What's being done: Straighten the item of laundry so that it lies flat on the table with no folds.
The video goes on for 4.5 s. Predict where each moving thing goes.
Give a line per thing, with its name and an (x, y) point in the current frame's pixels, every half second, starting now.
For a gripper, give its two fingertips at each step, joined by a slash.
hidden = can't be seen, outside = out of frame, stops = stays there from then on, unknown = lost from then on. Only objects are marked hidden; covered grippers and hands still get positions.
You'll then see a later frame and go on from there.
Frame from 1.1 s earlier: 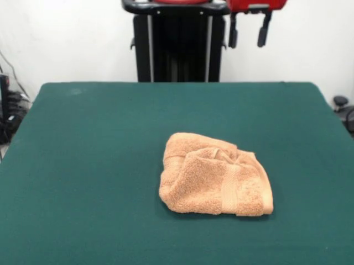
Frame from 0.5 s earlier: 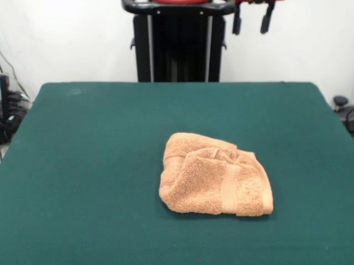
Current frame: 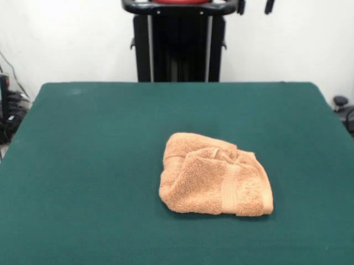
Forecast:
gripper: (267, 12)/(246, 12) (261, 14)/(242, 13) outside outside outside (245, 28)/(228, 26) (247, 61)/(231, 58) (253, 88)/(236, 85) (262, 100)/(244, 97) (274, 71)/(256, 67)

